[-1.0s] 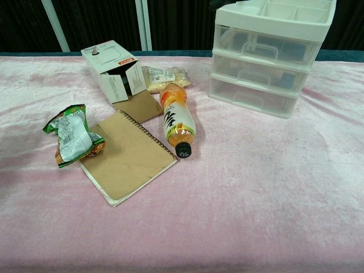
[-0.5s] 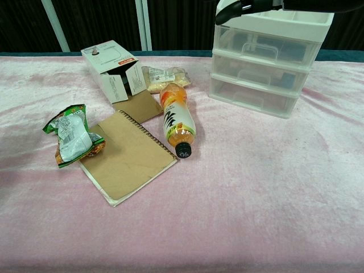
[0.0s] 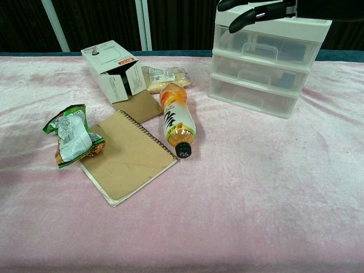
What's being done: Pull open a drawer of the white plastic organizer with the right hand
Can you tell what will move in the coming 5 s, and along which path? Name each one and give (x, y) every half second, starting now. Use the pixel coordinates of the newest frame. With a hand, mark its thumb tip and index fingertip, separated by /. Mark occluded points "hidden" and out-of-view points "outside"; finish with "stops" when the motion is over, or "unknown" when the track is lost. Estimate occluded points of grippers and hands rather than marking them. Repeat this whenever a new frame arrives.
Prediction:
clear plastic drawer: (266, 43) (266, 43) (266, 43) (266, 43) (266, 43) (266, 43) (266, 43) (264, 43) (263, 44) (262, 44) (259, 47)
right robot hand: outside (262, 47)/(233, 1) (247, 80)/(231, 49) (245, 85)/(237, 62) (250, 77)/(247, 55) (250, 75)/(249, 53) (246, 76)/(246, 55) (242, 75)/(243, 54) (239, 75)/(241, 54) (236, 75)/(238, 54) (234, 77)/(234, 56)

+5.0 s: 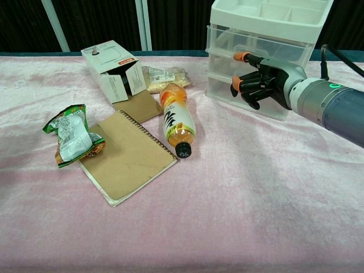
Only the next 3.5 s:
clear plastic drawer: (259, 47) (255, 49) (251, 53) (247, 56) (245, 59) (245, 63) stops
right robot hand: (234, 77)/(234, 56) (229, 82)/(227, 60) (224, 89)/(220, 65) (220, 95)/(216, 70) (221, 100)/(216, 74) (227, 109)/(220, 83) (242, 126)/(230, 98) (298, 145)/(272, 114)

